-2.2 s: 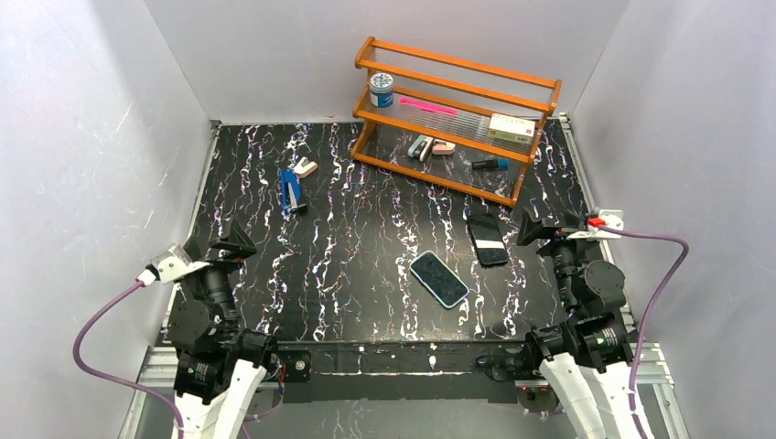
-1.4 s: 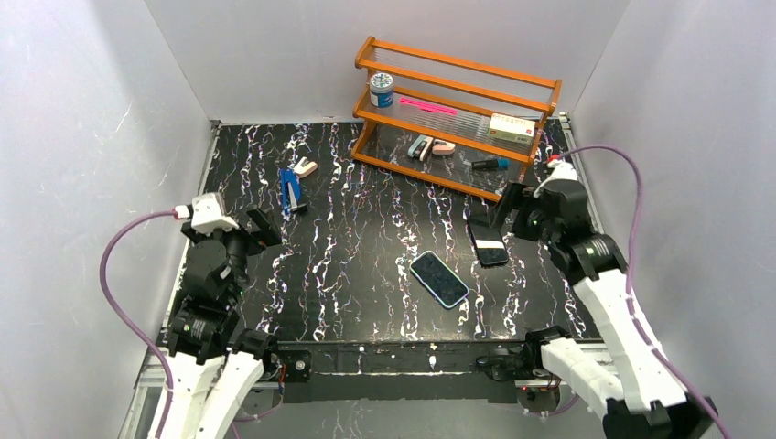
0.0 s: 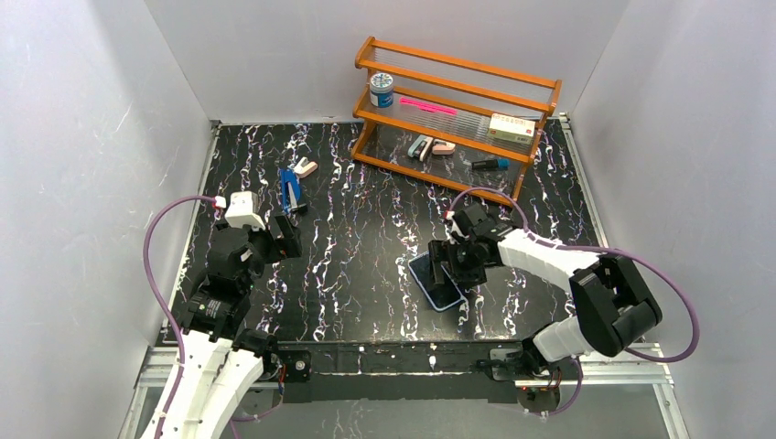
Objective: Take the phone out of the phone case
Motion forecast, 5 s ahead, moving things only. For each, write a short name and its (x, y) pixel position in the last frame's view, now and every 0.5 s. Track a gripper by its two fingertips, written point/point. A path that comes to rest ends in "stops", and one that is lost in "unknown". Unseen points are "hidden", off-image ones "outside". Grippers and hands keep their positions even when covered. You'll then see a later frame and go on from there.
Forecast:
black smartphone: (436, 281) (433, 283) (431, 282) (426, 279) (414, 267) (404, 256) (395, 251) (385, 247) (382, 244) (373, 236) (359, 222)
light blue phone case: (436, 281) (433, 283) (431, 282) (426, 279) (414, 267) (404, 256) (395, 251) (385, 247) (382, 244) (373, 236) (359, 222)
left gripper: (299, 255)/(285, 216) (301, 255)/(287, 216) (307, 254)/(293, 214) (322, 252)/(304, 211) (343, 245)/(317, 210) (361, 239)/(330, 211) (368, 232)/(334, 206) (375, 235)/(344, 209) (377, 235)/(354, 218) (370, 226)/(359, 226) (353, 214)/(344, 223)
right gripper: (438, 286)/(433, 243) (421, 294)/(412, 254) (412, 293)/(404, 256) (407, 285)/(399, 249) (401, 271)/(392, 238) (396, 262)/(387, 230) (390, 260)/(387, 228) (384, 257)/(383, 227) (383, 255)/(384, 227) (385, 247)/(388, 227) (389, 238)/(394, 229)

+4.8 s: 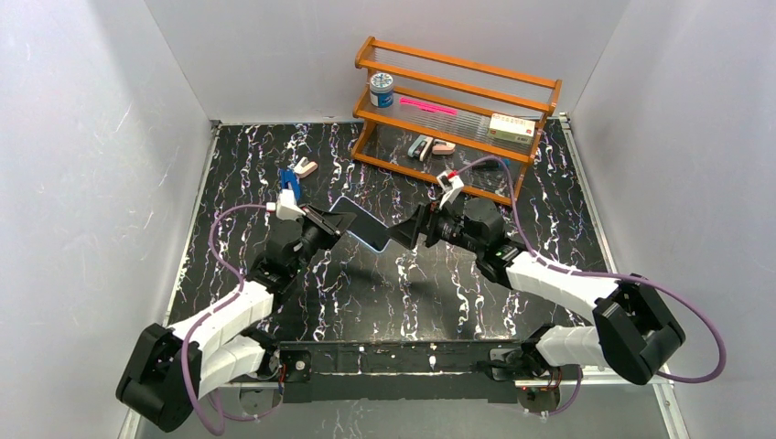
black smartphone: (360, 224) (355, 217) (356, 215) (356, 212) (356, 212) (356, 211) (353, 211) (350, 209) (351, 212) (356, 221) (359, 227)
light blue phone case: (360, 224) (355, 217) (356, 215) (356, 212) (356, 212) (356, 211) (353, 211) (350, 209) (351, 212) (356, 221) (359, 227)
left gripper: (355, 216)/(346, 224) (348, 210)/(341, 221) (348, 207)/(341, 219) (348, 204)/(341, 216) (348, 204)/(341, 216) (346, 204)/(340, 216) (345, 201)/(338, 214) (342, 198)/(336, 211) (346, 202)/(338, 212) (357, 210)/(349, 217) (360, 216)/(352, 222)
right gripper: (390, 235)/(394, 227) (386, 244)/(395, 234) (381, 242)/(391, 232) (377, 238)/(387, 229) (376, 239)/(386, 229) (375, 239)/(385, 228) (373, 240)/(384, 227) (374, 239)/(384, 225) (386, 241)/(392, 224) (389, 256)/(391, 237) (386, 265)/(386, 244)

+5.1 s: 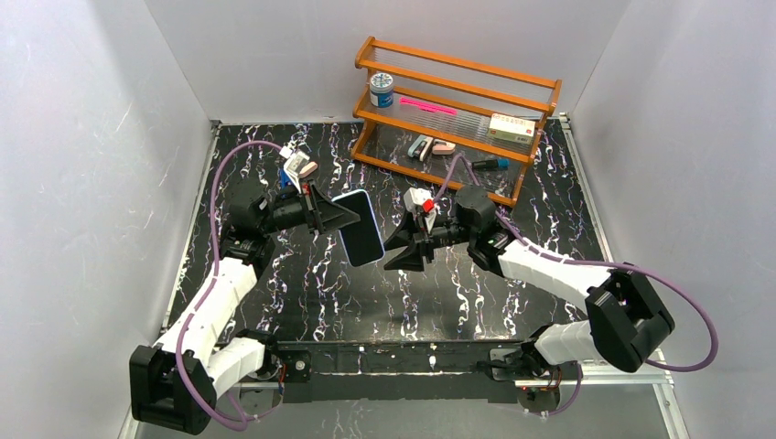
black smartphone: (359, 228) (360, 229) (360, 230) (361, 232) (362, 226) (363, 220) (367, 218) (370, 220) (369, 222) (375, 226) (379, 230)
light blue phone case: (359, 228) (360, 229) (360, 230) (361, 232) (362, 226) (363, 220) (367, 217) (370, 219) (369, 222) (376, 226) (381, 230)
left gripper: (360, 217)/(352, 223) (361, 219)/(353, 224) (362, 221)/(354, 225) (364, 222)/(355, 227) (366, 215)/(356, 221) (367, 208)/(358, 215) (370, 205)/(361, 214) (374, 206)/(365, 215) (374, 203)/(363, 214) (383, 212)/(371, 222) (387, 219)/(376, 228)
right gripper: (384, 267)/(384, 245) (383, 266)/(384, 248) (382, 265)/(384, 249) (382, 264)/(383, 251) (383, 256)/(384, 244) (385, 246)/(386, 235) (388, 234)/(389, 223) (388, 232)/(390, 223) (385, 237)/(387, 227) (388, 239)/(390, 229) (391, 240)/(393, 230)

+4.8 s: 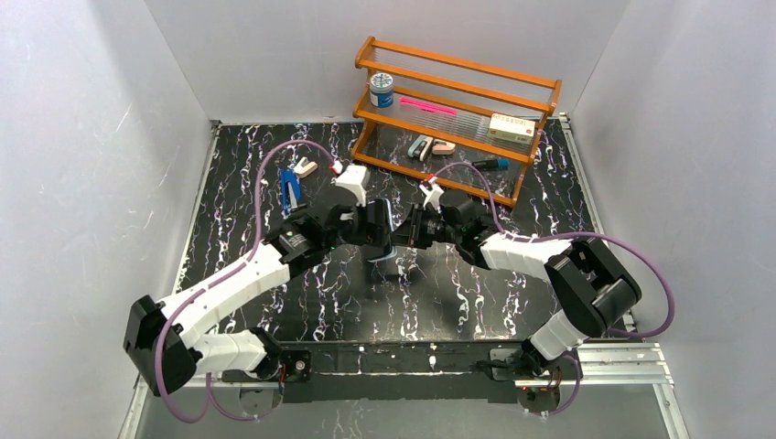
black smartphone: (378, 229) (379, 231) (379, 232) (381, 233) (380, 240) (371, 241) (355, 233) (347, 227) stops
light blue phone case: (381, 229) (381, 230) (380, 230) (382, 231) (382, 235) (394, 229) (408, 218) (408, 219) (407, 223) (406, 225) (401, 220)
left gripper: (389, 218)/(377, 227) (382, 221)/(373, 230) (386, 224)/(373, 236) (391, 233)/(375, 241) (395, 247)/(377, 250) (382, 244)/(366, 248) (366, 227)/(351, 236) (362, 222)/(347, 233) (366, 222)/(349, 232) (372, 219)/(351, 232) (381, 205)/(340, 197)
right gripper: (390, 240)/(393, 230) (391, 240)/(394, 230) (392, 240)/(394, 230) (393, 240)/(395, 230) (394, 244)/(397, 233) (401, 240)/(405, 230) (413, 231)/(418, 223) (416, 233)/(420, 223) (416, 235)/(420, 225) (416, 237)/(420, 228) (407, 232)/(411, 226)

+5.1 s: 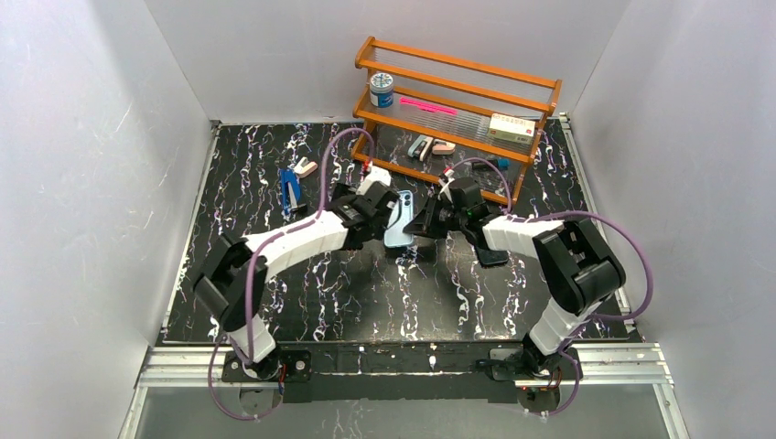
light blue phone case: (399, 218) (389, 221) (380, 223) stops
left gripper: (383, 201)/(336, 186) (348, 188)/(289, 182) (316, 179)/(250, 183) (306, 179)/(240, 186) (306, 179)/(240, 186) (300, 180)/(233, 188) (291, 184)/(221, 197) (283, 190)/(213, 205) (281, 193)/(210, 206) (286, 194)/(217, 204) (289, 193)/(219, 203)
right gripper: (404, 230)/(409, 226) (393, 232)/(400, 227) (385, 234)/(392, 231) (379, 230)/(391, 234) (371, 220)/(396, 234) (387, 222)/(411, 231) (438, 217)/(458, 228) (474, 224)/(494, 239) (472, 236)/(498, 249) (460, 237)/(491, 249) (457, 233)/(490, 244)

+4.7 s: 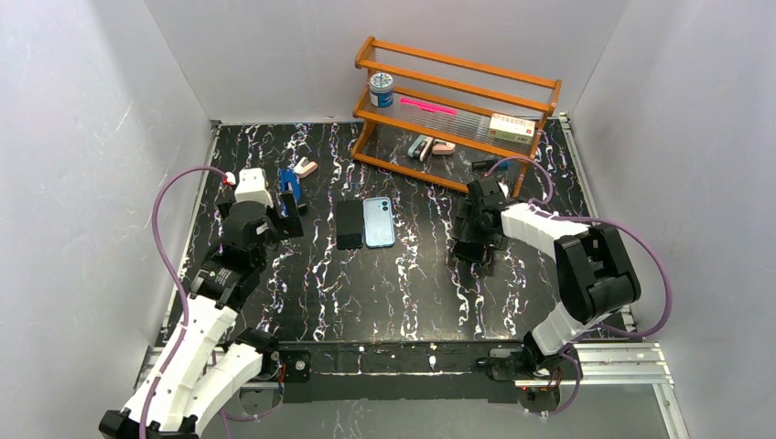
smartphone in dark case: (474, 236) (474, 236) (472, 235) (466, 245) (443, 245) (413, 250) (391, 254) (382, 255) (373, 251) (349, 243) (348, 233)
left gripper: (290, 194)/(221, 203) (289, 193)/(218, 204) (295, 194)/(225, 204) (318, 228)/(295, 198) (345, 237)/(325, 196) (368, 234)/(342, 196) (381, 236)/(356, 202) (380, 242)/(359, 210) (372, 236)/(362, 231) (345, 228)/(338, 236) (342, 216)/(335, 228)
right gripper: (456, 235)/(489, 247) (458, 232)/(491, 241) (456, 231)/(488, 239) (451, 238)/(481, 245) (430, 241)/(440, 223) (402, 250)/(404, 222) (383, 256)/(385, 227) (379, 257)/(382, 227) (377, 252)/(383, 225) (368, 246)/(388, 229) (369, 247)/(380, 240)

